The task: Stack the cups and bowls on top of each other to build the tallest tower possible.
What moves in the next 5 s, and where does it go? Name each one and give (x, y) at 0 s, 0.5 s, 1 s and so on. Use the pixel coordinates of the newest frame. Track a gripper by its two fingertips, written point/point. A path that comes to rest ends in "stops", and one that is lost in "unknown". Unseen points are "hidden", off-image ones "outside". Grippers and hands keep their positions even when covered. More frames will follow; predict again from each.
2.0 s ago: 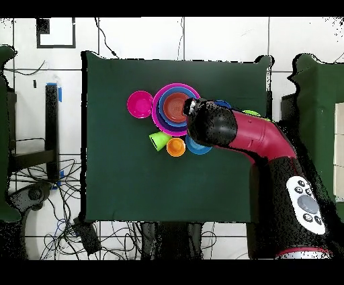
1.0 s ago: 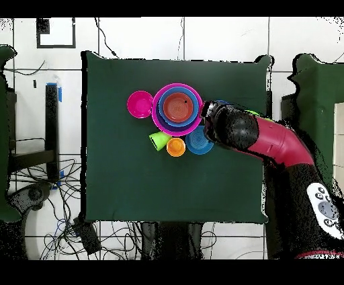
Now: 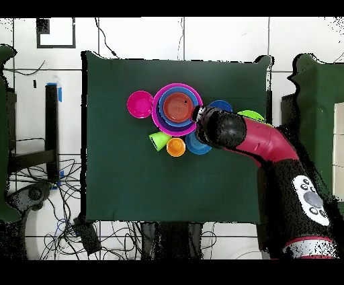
gripper: (203, 111)/(213, 114) (189, 107)/(201, 110) (181, 108)/(192, 111) (182, 113)/(192, 116) (183, 119)/(193, 122) (180, 125)/(190, 129) (178, 129)/(188, 132) (176, 132)/(186, 136) (176, 134)/(186, 137) (180, 134)/(187, 137) (185, 134)/(185, 134)

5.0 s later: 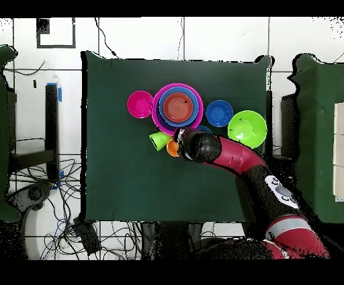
light blue ribbed bowl: (199, 140) (199, 140) (199, 140) (199, 140) (199, 140) (199, 140) (199, 140) (199, 140) (199, 141) (198, 144) (209, 145)
gripper: (185, 134)/(185, 134) (183, 132)/(188, 134) (182, 131)/(192, 134) (186, 134)/(196, 136) (190, 136)/(199, 138) (188, 138)/(198, 141) (183, 144)/(192, 146) (180, 146)/(190, 148) (180, 145)/(189, 147) (177, 149)/(186, 151) (181, 150)/(181, 150)

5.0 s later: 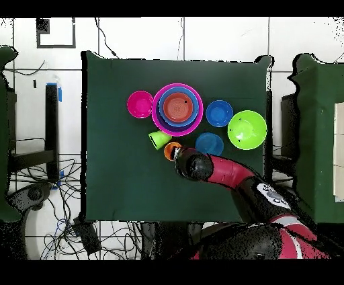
orange cup: (174, 152) (177, 148) (179, 143) (173, 135) (173, 115) (181, 88) (180, 74) (177, 75) (178, 83) (189, 93) (192, 100)
gripper: (181, 150)/(181, 150) (185, 148)/(185, 148) (190, 142)/(190, 142) (184, 136)/(184, 136) (185, 114)/(185, 114) (196, 90)/(196, 90) (196, 73)/(196, 73) (189, 76)/(189, 76) (189, 83)/(189, 83) (199, 93)/(199, 93) (204, 100)/(204, 100)

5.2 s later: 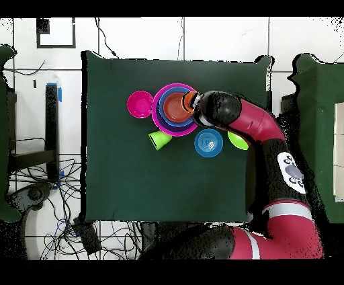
orange cup: (192, 103) (189, 108) (186, 110) (185, 110) (182, 108) (179, 107) (176, 107) (176, 105) (178, 101) stops
gripper: (202, 104)/(202, 104) (197, 111)/(197, 111) (194, 114)/(194, 114) (193, 111)/(193, 111) (191, 108)/(191, 108) (188, 108)/(188, 108) (184, 108)/(184, 108) (182, 108)/(182, 108) (178, 105)/(187, 110) stops

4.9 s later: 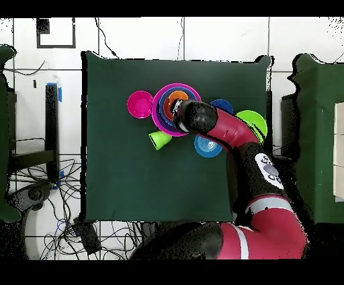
gripper: (178, 105)/(187, 109) (166, 108)/(175, 112) (155, 111)/(165, 117) (153, 113)/(162, 120) (150, 108)/(160, 115) (146, 108)/(155, 114) (141, 109)/(150, 115) (134, 110)/(143, 117) (129, 108)/(137, 114) (128, 103)/(137, 110) (132, 100)/(140, 107)

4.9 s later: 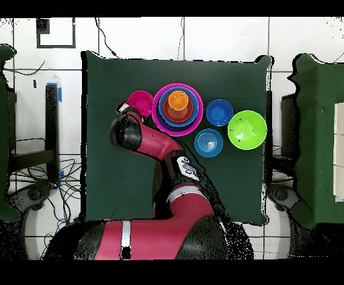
gripper: (131, 101)/(139, 108) (133, 100)/(140, 106) (127, 101)/(135, 107) (123, 100)/(131, 106) (123, 100)/(131, 106) (129, 98)/(129, 99) (130, 96)/(131, 96) (133, 93)/(133, 93) (131, 92)/(131, 92) (126, 90)/(126, 90) (131, 95)/(131, 95)

